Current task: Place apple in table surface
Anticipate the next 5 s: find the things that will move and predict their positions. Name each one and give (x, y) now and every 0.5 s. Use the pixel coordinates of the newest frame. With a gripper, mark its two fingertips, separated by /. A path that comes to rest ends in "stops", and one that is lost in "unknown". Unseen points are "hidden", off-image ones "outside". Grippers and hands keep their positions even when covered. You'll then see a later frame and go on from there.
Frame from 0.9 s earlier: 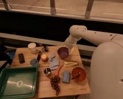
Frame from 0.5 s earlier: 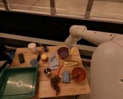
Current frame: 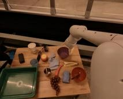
robot's right gripper: (63, 46)/(71, 54) (63, 46)/(71, 54) (63, 46)/(71, 54) (61, 46)/(70, 53) (51, 49)/(61, 53) (50, 50)/(60, 54) (47, 51)/(57, 55) (43, 51)/(52, 55) (42, 51)/(52, 55) (41, 53)/(51, 57) (41, 55)/(50, 59)

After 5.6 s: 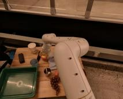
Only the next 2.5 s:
red-yellow apple: (44, 57) (44, 54) (44, 54) (44, 57) stops
robot's right gripper: (44, 56)/(46, 57) (45, 54)/(45, 54) (45, 54)/(46, 54) (42, 55)/(47, 57) (40, 54)/(50, 59) (39, 54)/(50, 59)

